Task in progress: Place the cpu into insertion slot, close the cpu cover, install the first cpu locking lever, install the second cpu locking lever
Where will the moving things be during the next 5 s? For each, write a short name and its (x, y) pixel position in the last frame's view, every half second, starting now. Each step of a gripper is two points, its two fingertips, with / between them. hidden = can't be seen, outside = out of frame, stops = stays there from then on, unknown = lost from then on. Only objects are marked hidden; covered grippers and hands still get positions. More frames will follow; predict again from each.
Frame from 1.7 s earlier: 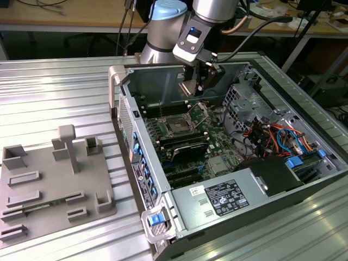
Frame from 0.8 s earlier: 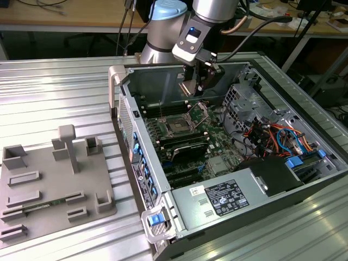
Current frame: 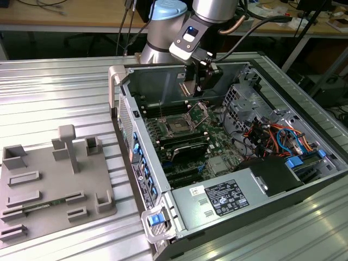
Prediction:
square silver cpu: (189, 88) (189, 88) (189, 89) (189, 89) (189, 90) (188, 90) (188, 91) (188, 92) (187, 93) stops
gripper: (197, 94)/(189, 81) (197, 94)/(189, 81) (197, 95)/(189, 82) (197, 95)/(189, 83) (197, 96)/(189, 83) (197, 96)/(189, 84) (196, 97)/(188, 84) (196, 98)/(188, 85) (196, 99)/(188, 86) stops

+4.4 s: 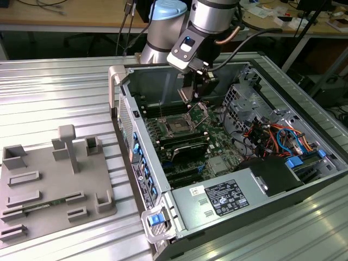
square silver cpu: (187, 94) (187, 95) (187, 96) (187, 96) (186, 98) (186, 100) (185, 102) (184, 104) (183, 106) (182, 108) (181, 110)
gripper: (195, 100)/(188, 87) (195, 101)/(187, 88) (195, 101)/(187, 89) (194, 102)/(187, 89) (194, 102)/(187, 90) (194, 103)/(186, 91) (193, 107)/(185, 94) (191, 110)/(184, 98) (191, 111)/(183, 99) (189, 112)/(183, 100) (188, 114)/(181, 102)

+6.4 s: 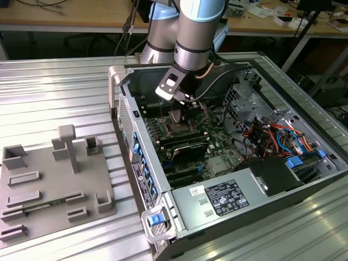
square silver cpu: (178, 116) (177, 118) (177, 119) (177, 120) (177, 121) stops
gripper: (184, 120)/(178, 109) (183, 122)/(177, 111) (183, 124)/(177, 113) (183, 124)/(176, 113) (183, 124)/(176, 113) (183, 124)/(176, 113) (183, 125)/(176, 114) stops

